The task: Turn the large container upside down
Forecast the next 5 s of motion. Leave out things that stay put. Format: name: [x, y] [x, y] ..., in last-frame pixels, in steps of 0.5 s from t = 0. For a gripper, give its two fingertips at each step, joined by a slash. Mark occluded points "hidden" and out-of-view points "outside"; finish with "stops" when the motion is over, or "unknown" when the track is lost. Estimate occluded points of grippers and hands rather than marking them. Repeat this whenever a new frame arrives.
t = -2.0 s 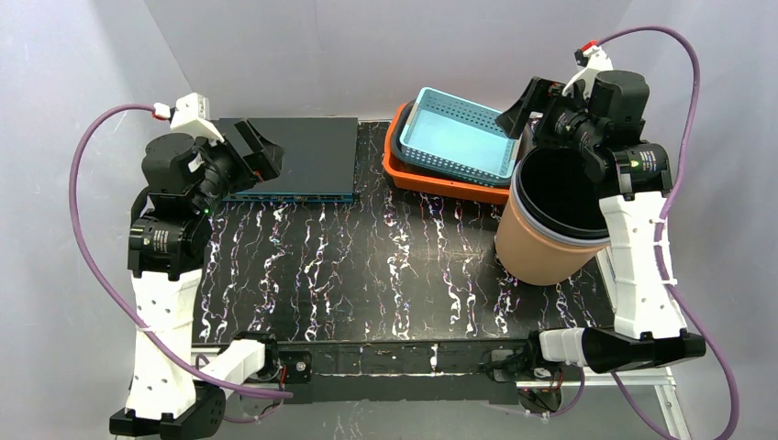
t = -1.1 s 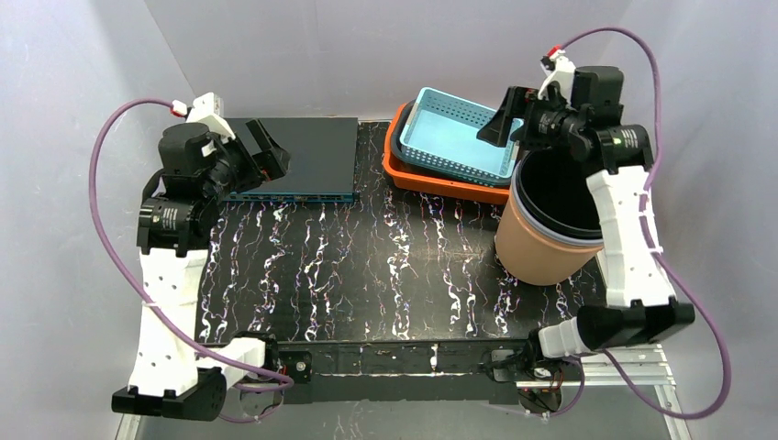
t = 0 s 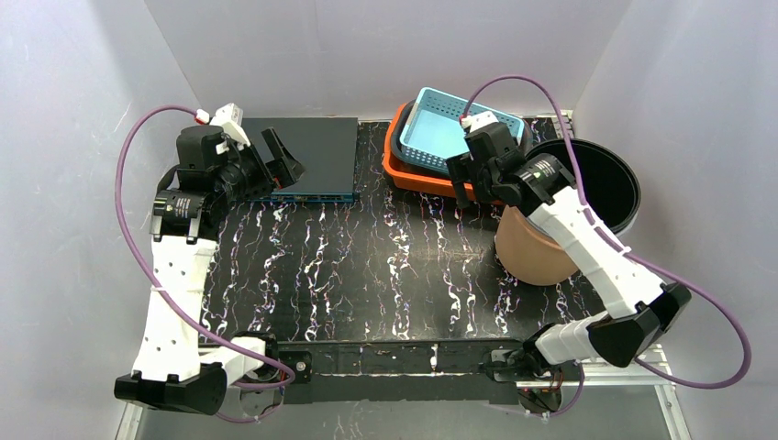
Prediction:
robot's left gripper: [269, 181]/[304, 167] [267, 183]/[302, 169] [266, 183]/[302, 169] [266, 189]/[302, 175] [259, 196]/[297, 184] [258, 198]/[296, 186] [252, 200]/[291, 189] stops
robot's right gripper: [466, 193]/[504, 181] [472, 195]/[510, 182] [432, 182]/[468, 169] [395, 170]/[426, 153] [377, 174]/[403, 157] [377, 186]/[402, 170] [379, 202]/[400, 184] [377, 217]/[398, 197] [375, 196]/[397, 179] [377, 203]/[399, 187] [384, 218]/[407, 204]

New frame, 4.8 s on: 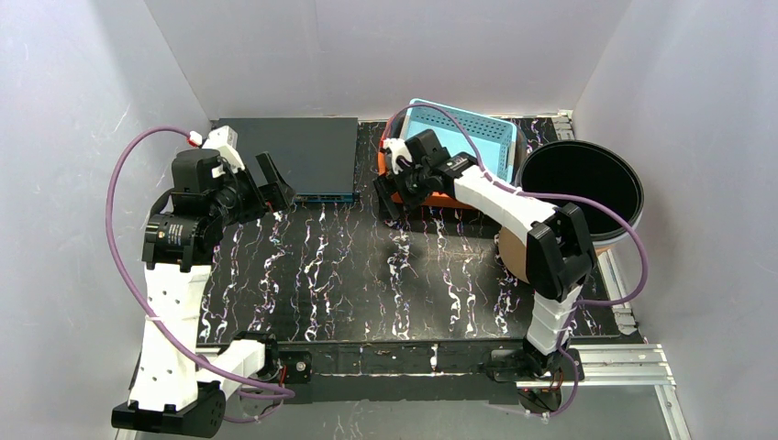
light blue perforated basket: [456, 145] [457, 139] [458, 137] [458, 137] [457, 137] [457, 136] [454, 127] [441, 115] [419, 113] [389, 146] [369, 168]
transparent teal tub: [453, 154] [455, 148] [456, 147] [456, 147] [456, 147] [456, 145] [454, 135] stops
orange tub: [451, 163] [452, 157] [453, 156] [453, 156] [453, 156] [453, 154] [453, 145] stops
robot's left gripper: [255, 203]/[293, 191] [257, 204]/[295, 192] [259, 204]/[296, 191] [258, 206]/[296, 193] [257, 208]/[295, 195] [256, 210]/[294, 197] [256, 210]/[294, 196] [259, 211]/[297, 197] [269, 210]/[304, 195] [299, 179]/[319, 160] [309, 173]/[325, 152]
robot's right gripper: [380, 216]/[403, 202] [392, 204]/[418, 191] [387, 192]/[413, 179] [396, 126]/[423, 123] [396, 124]/[417, 126] [397, 136]/[407, 137] [402, 128]/[406, 129] [404, 106]/[408, 107] [394, 115]/[397, 115] [380, 154]/[383, 152] [361, 195]/[363, 192]

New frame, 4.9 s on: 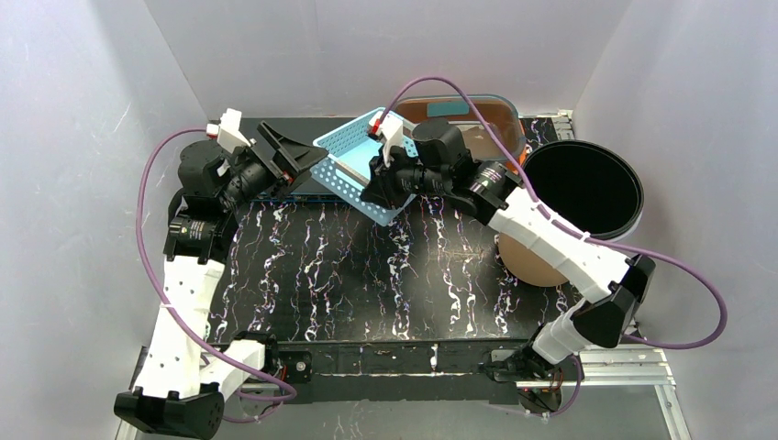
light blue perforated basket: [368, 167] [375, 175] [379, 186] [378, 168] [366, 195] [345, 211] [334, 230] [339, 243] [346, 247] [352, 251] [358, 265]
robot's left gripper: [310, 171]/[326, 150] [304, 185]/[318, 171] [310, 193]/[317, 187] [308, 202]/[313, 198] [307, 199]/[312, 196] [309, 201]/[310, 200] [284, 206]/[315, 185] [215, 206]/[252, 179] [237, 211]/[272, 185] [272, 235]/[302, 211] [279, 262]/[309, 239]
robot's right gripper: [362, 194]/[364, 191] [355, 217]/[358, 213] [355, 229]/[357, 224] [349, 236]/[351, 232] [333, 240]/[339, 228] [324, 235]/[330, 226] [318, 224]/[323, 218] [324, 193]/[329, 191] [374, 200]/[377, 202] [399, 226]/[403, 227] [410, 247]/[414, 248]

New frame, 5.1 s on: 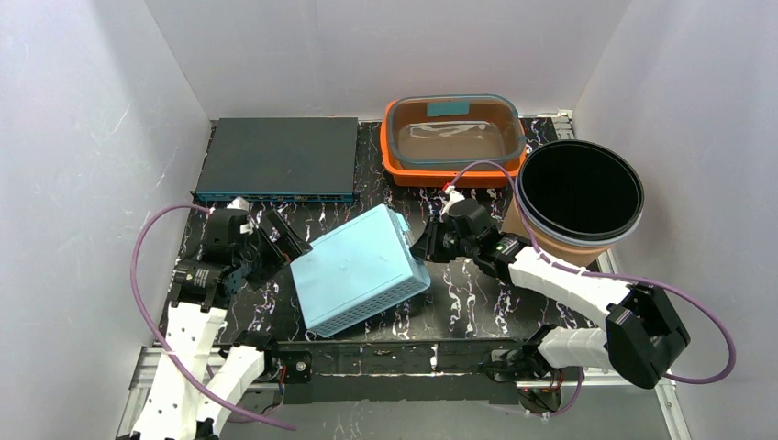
light blue perforated basket: [360, 270] [355, 284] [350, 292] [350, 293] [344, 284] [329, 275] [320, 273] [306, 273] [282, 271] [274, 270] [269, 270]
robot's left gripper: [280, 270]/[310, 246] [280, 285]/[308, 260] [281, 292]/[310, 266] [281, 311]/[311, 287] [287, 301]/[315, 279] [293, 318]/[316, 295] [288, 312]/[313, 288] [269, 261]/[301, 241] [257, 267]/[290, 246] [298, 260]/[325, 241] [340, 274]/[372, 262]
robot's right gripper: [410, 251]/[415, 251] [413, 258]/[422, 259] [408, 260]/[427, 260] [393, 287]/[418, 283] [369, 274]/[393, 271] [328, 238]/[352, 228] [367, 234]/[397, 224] [341, 260]/[368, 260] [297, 270]/[321, 267] [362, 221]/[396, 219] [398, 197]/[432, 200]

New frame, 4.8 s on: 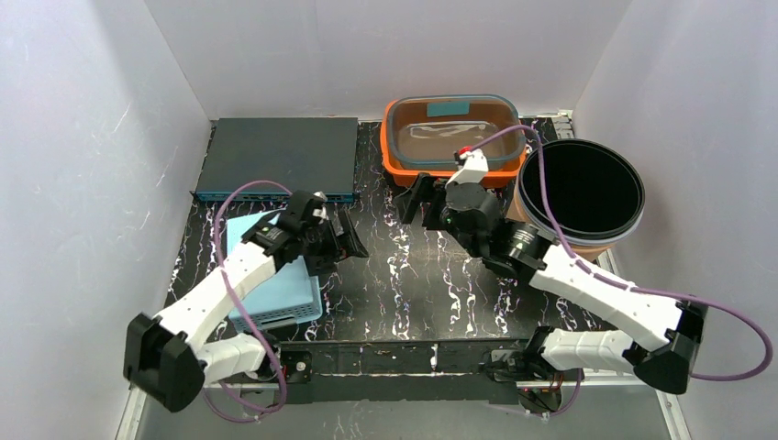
light blue perforated basket: [274, 270] [261, 271] [246, 272] [232, 272] [222, 272] [215, 273] [211, 273] stops
robot's left gripper: [337, 269]/[367, 254] [313, 277]/[349, 267] [287, 280]/[322, 266] [280, 274]/[313, 257] [267, 270]/[298, 251] [260, 273]/[291, 253] [253, 274]/[285, 255] [268, 261]/[298, 243] [279, 260]/[306, 240] stops
robot's right gripper: [397, 198]/[431, 201] [390, 209]/[424, 209] [385, 214]/[419, 213] [383, 216]/[417, 215] [383, 216]/[417, 214] [378, 217]/[413, 212] [389, 186]/[425, 180] [398, 161]/[429, 156] [393, 158]/[412, 151] [398, 160]/[406, 156] [400, 155]/[406, 151]

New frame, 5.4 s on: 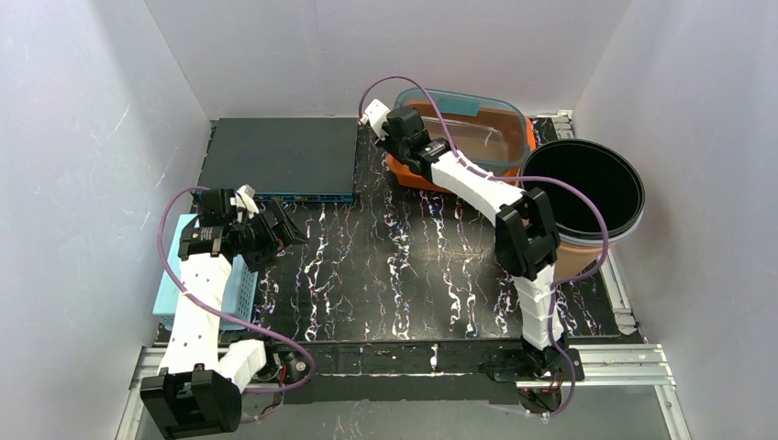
transparent teal tub: [459, 134] [425, 130] [412, 145] [406, 156] [412, 160] [418, 160] [424, 163] [425, 162] [416, 162] [403, 160] [394, 158]
orange tub: [461, 150] [459, 151] [457, 157] [452, 163] stops
robot's left gripper: [279, 259]/[307, 239] [280, 252]/[306, 230] [301, 219]/[313, 191] [339, 181]/[346, 151] [350, 171]/[353, 144] [359, 176]/[361, 160] [362, 179]/[365, 164] [363, 178]/[365, 170] [364, 162]/[365, 156] [362, 155]/[362, 154] [361, 153]/[362, 152]
robot's right gripper: [398, 146]/[403, 141] [383, 146]/[387, 139] [385, 164]/[389, 157] [377, 178]/[380, 171] [380, 189]/[382, 181] [381, 193]/[383, 185] [380, 199]/[381, 191] [381, 198]/[382, 191] [379, 206]/[388, 180] [387, 191]/[408, 163] [381, 171]/[410, 145]

